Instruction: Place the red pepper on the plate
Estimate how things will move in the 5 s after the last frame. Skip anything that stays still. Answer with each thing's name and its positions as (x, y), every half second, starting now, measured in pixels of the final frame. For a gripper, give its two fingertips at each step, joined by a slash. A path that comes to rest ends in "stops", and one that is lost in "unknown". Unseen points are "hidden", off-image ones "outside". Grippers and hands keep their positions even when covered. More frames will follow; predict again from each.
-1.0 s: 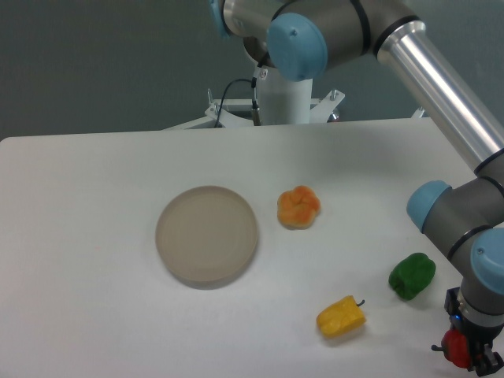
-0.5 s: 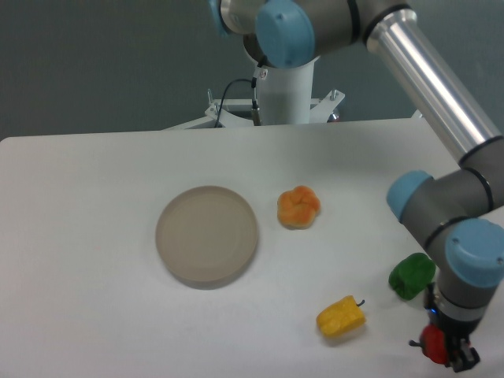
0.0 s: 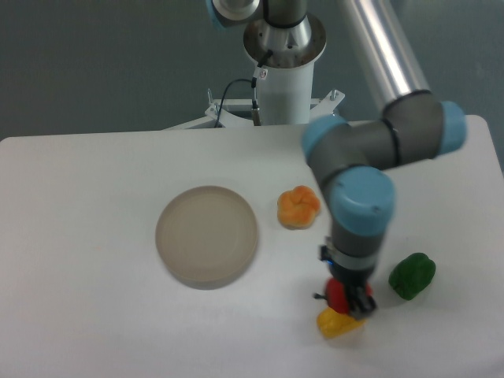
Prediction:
red pepper: (343, 296) (262, 246) (232, 229) (218, 228) (209, 230) (206, 231) stops
gripper: (368, 317)/(355, 290) (260, 261)/(246, 239) (240, 242)/(231, 221) (219, 243)/(212, 222) (211, 245)/(205, 224) (208, 246)/(202, 225) (207, 247)/(201, 224) (207, 247)/(201, 223) (208, 250)/(200, 220) (211, 252)/(200, 215) (282, 262)/(260, 227)

